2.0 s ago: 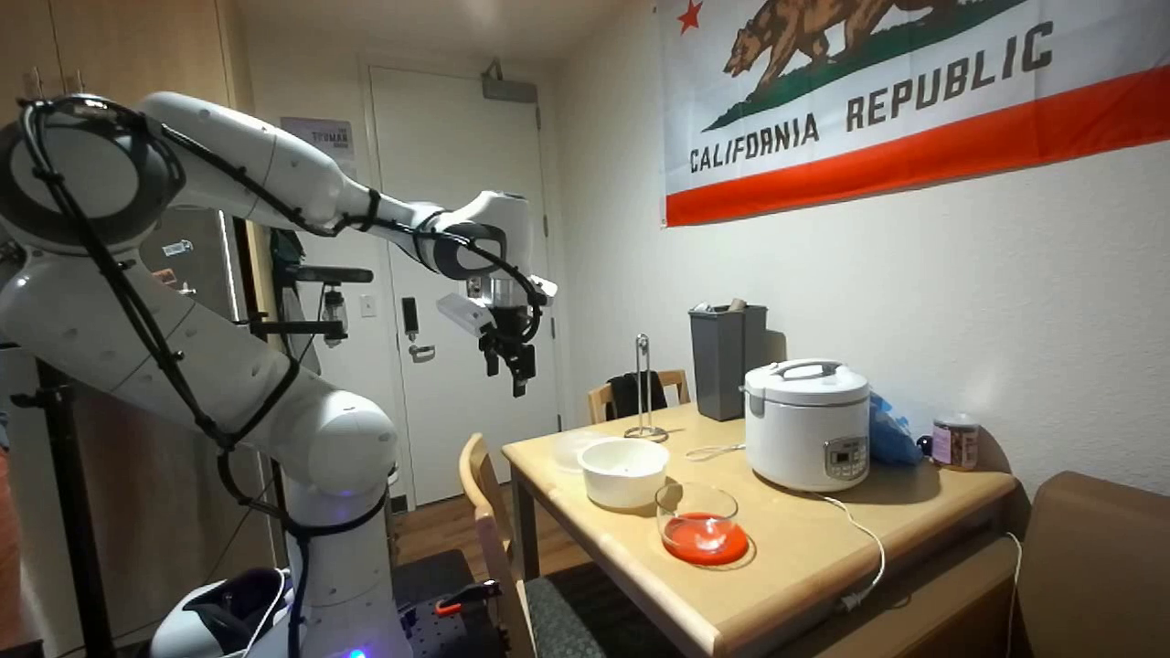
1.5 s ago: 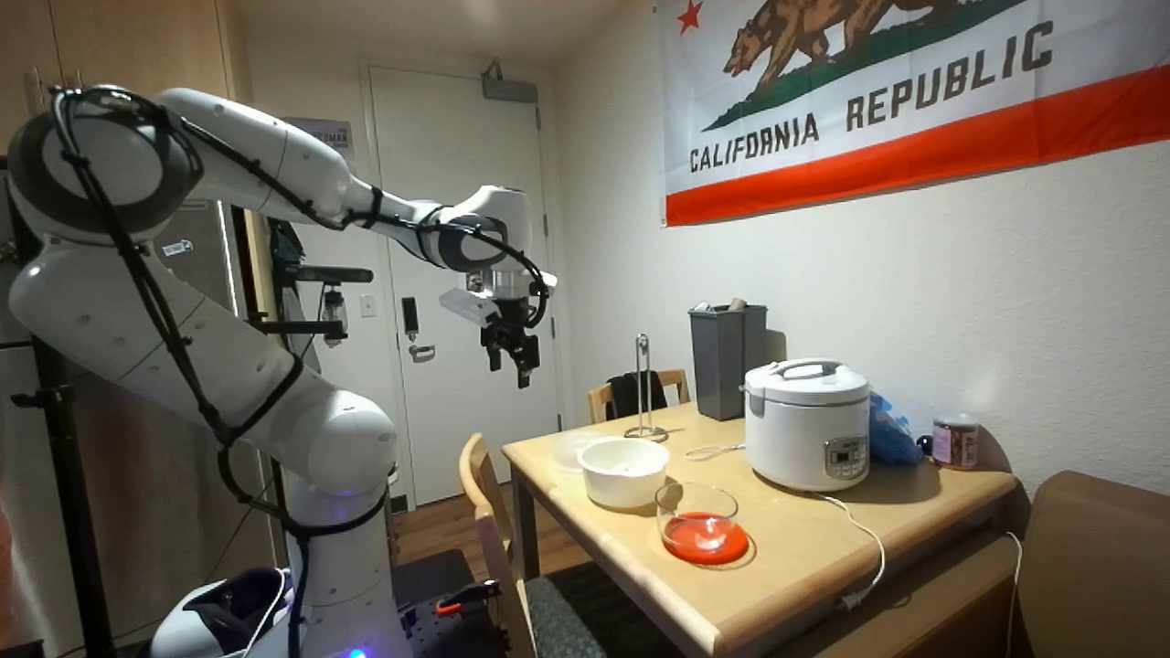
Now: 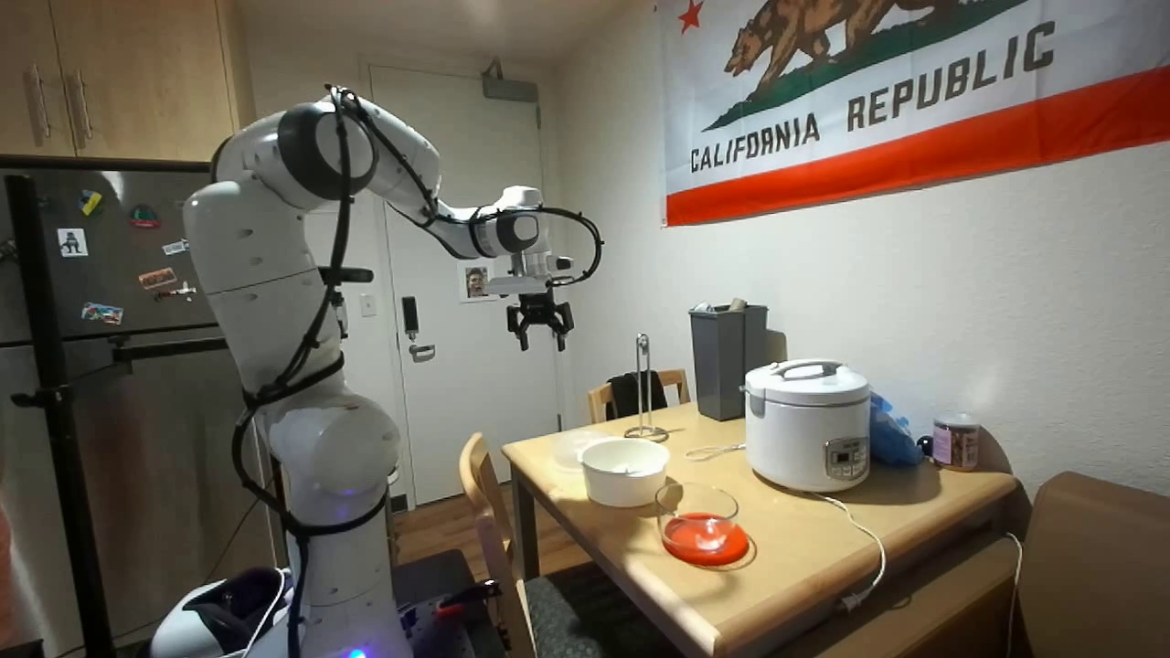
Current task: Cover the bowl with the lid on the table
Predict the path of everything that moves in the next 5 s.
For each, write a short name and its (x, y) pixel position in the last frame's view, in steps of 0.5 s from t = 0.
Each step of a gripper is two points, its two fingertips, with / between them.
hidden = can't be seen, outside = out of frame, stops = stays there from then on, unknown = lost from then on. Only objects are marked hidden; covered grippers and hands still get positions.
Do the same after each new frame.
gripper: (561, 350)/(527, 350) (562, 354)/(526, 356) (563, 354)/(528, 356) (568, 374)/(534, 373) (577, 398)/(545, 395) (586, 411)/(555, 409) (592, 419)/(561, 417) (595, 433)/(564, 430) stops

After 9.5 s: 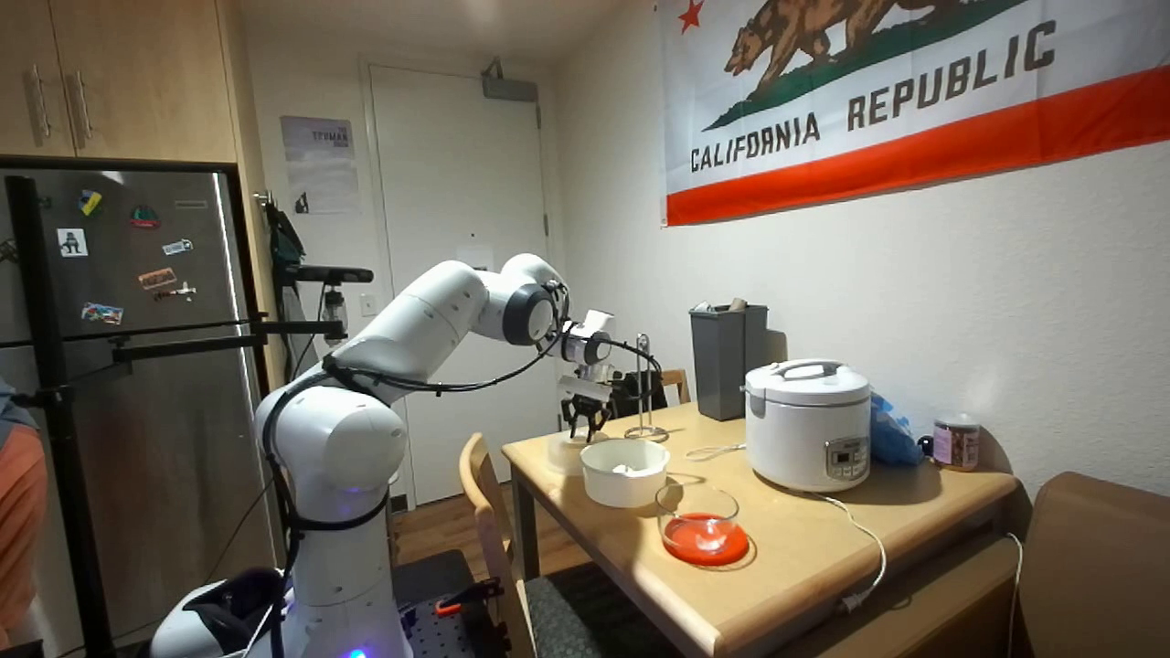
translucent plastic lid: (580, 453) (580, 453) (579, 453) (578, 447) (577, 433) (576, 420) (567, 417) (553, 421) (548, 422) (568, 415) (588, 409)
gripper: (587, 442)/(573, 438) (587, 443)/(571, 439) (585, 443)/(571, 439) (583, 438)/(569, 434) (580, 420)/(566, 417) (582, 408)/(567, 406) (579, 406)/(564, 403) (564, 424)/(549, 421) (550, 409)/(535, 406) (562, 395)/(547, 393) (593, 389)/(578, 387)

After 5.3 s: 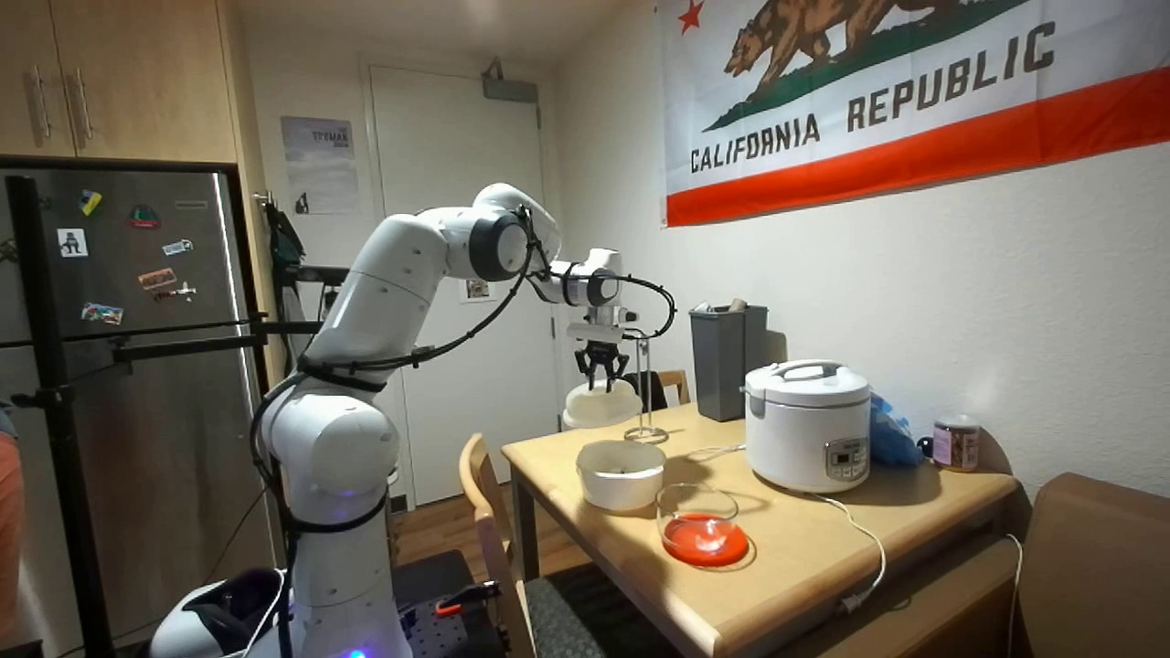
translucent plastic lid: (601, 404) (608, 417) (608, 425) (610, 425) (611, 423) (612, 423) (617, 433) (619, 443) stops
gripper: (607, 391)/(592, 389) (615, 405)/(600, 402) (614, 413)/(599, 409) (615, 416)/(600, 412) (617, 410)/(602, 406) (617, 411)/(603, 406) (624, 420)/(610, 415) (624, 435)/(611, 429) (627, 436)/(614, 429) (632, 438)/(611, 428) (635, 424)/(606, 412)

